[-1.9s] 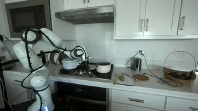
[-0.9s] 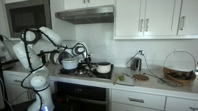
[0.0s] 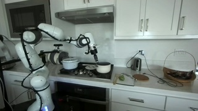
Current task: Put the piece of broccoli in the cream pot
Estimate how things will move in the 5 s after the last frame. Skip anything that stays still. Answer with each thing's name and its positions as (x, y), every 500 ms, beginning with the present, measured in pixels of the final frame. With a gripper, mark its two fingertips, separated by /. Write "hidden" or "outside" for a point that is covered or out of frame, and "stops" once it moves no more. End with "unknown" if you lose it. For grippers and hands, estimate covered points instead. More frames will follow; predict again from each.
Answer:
gripper: (98, 64)/(97, 62) (105, 63)/(105, 60) (111, 63)/(111, 60) (116, 64)/(116, 62) (117, 67)/(117, 63) (118, 70)/(117, 66) (121, 72)/(119, 69) (121, 75)/(119, 72) (121, 77)/(119, 74) stops

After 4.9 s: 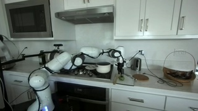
green broccoli piece: (122, 78) (122, 78) (122, 78) (122, 78) (122, 78) (122, 78) (122, 76) (122, 73) (121, 66) (118, 59) (112, 53)
gripper: (122, 77)/(119, 74) (122, 78)/(119, 75) (122, 79)/(119, 76) (121, 79)/(120, 77) (121, 79)/(120, 78) (121, 78)/(120, 78) (121, 78)/(121, 77) (121, 74)/(121, 74) (120, 67)/(120, 67) (117, 60)/(116, 60) (111, 54)/(111, 54)

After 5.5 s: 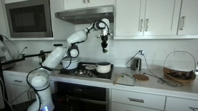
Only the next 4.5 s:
green broccoli piece: (105, 51) (101, 52) (99, 57) (99, 60) hidden hidden hidden hidden hidden hidden
gripper: (104, 51)/(104, 51) (100, 53)/(99, 53) (98, 57)/(98, 57) (98, 61)/(98, 61) (99, 62)/(99, 62) (101, 63)/(99, 61) (103, 60)/(100, 58) (104, 54)/(100, 53) (105, 49)/(102, 47) (106, 44)/(103, 43)

